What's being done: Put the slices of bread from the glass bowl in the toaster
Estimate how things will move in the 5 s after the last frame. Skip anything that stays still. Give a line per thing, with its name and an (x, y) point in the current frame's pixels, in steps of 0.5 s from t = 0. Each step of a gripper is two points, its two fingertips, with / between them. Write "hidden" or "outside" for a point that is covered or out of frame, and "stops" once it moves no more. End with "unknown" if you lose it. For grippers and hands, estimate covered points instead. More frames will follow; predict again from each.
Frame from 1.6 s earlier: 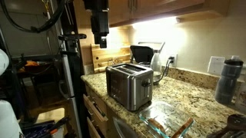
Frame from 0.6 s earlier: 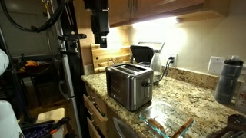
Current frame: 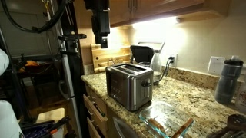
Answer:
gripper: (105, 48)/(99, 44) (110, 51)/(105, 47) (114, 52)/(110, 48) (116, 53)/(115, 48) (119, 60)/(120, 54) (126, 69)/(129, 61) (128, 74)/(134, 66) (129, 78)/(139, 69) (126, 88)/(138, 77) (127, 93)/(139, 82) (131, 102)/(144, 90)

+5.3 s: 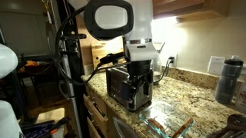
slice of bread: (157, 127) (157, 127) (157, 127) (157, 127) (157, 127) (157, 127) (158, 126) (160, 124) (163, 120) (167, 108) (161, 88)
gripper: (132, 107)/(146, 95) (135, 114)/(149, 102) (140, 119)/(154, 107) (146, 124)/(160, 112) (150, 127)/(163, 114) (152, 126)/(163, 116) (156, 125)/(160, 120) (159, 122)/(161, 120) (164, 115)/(166, 113) (167, 104)/(169, 102) (161, 82)/(163, 80)

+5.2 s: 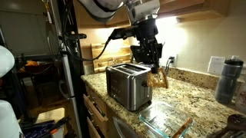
slice of bread: (158, 79) (146, 63) (140, 55) (137, 55) (134, 56) (132, 57) (130, 59) (129, 61) (127, 63) (127, 63) hidden
gripper: (155, 73)/(157, 71) (142, 55)/(144, 54) (136, 48)/(138, 47) (133, 50)/(135, 49) (131, 51)/(133, 50) (128, 52)/(130, 51) (128, 53)/(130, 52) (127, 57)/(129, 56) (126, 59)/(128, 58) (125, 59)/(128, 57) (122, 59)/(131, 55)

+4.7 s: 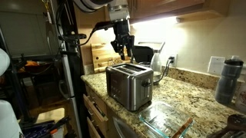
gripper: (124, 59)/(129, 56) (121, 60)/(132, 55) (122, 62)/(134, 57) (125, 60)/(136, 54) (129, 59)/(138, 55) (143, 60)/(149, 57) (164, 54)/(161, 54) (178, 70)/(164, 67) (185, 87)/(166, 80) (182, 97)/(161, 88) (187, 102)/(163, 92)

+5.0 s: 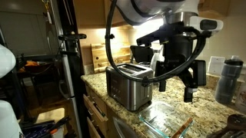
gripper: (187, 102)/(163, 92) (195, 112)/(170, 100) (196, 118)/(172, 105) (197, 123)/(174, 109) (195, 128)/(174, 114) (187, 128)/(177, 121) (188, 128)/(178, 121) (195, 130)/(174, 116) (196, 131)/(177, 118) (192, 127)/(183, 122) (190, 124)/(187, 122)

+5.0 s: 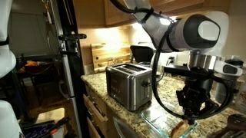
slice of bread: (181, 129) (182, 113) (176, 91) (166, 71) (155, 60) (145, 56) (136, 55) (128, 56) (129, 58) (130, 60) hidden
gripper: (190, 124)/(187, 122) (191, 113)/(187, 110) (182, 85)/(179, 83) (171, 64)/(169, 63) (156, 51)/(155, 51) (145, 50)/(145, 49) (136, 50)/(137, 49) (128, 51)/(129, 50) (127, 52)/(128, 52) (130, 56)/(131, 55) (130, 58)/(132, 57)

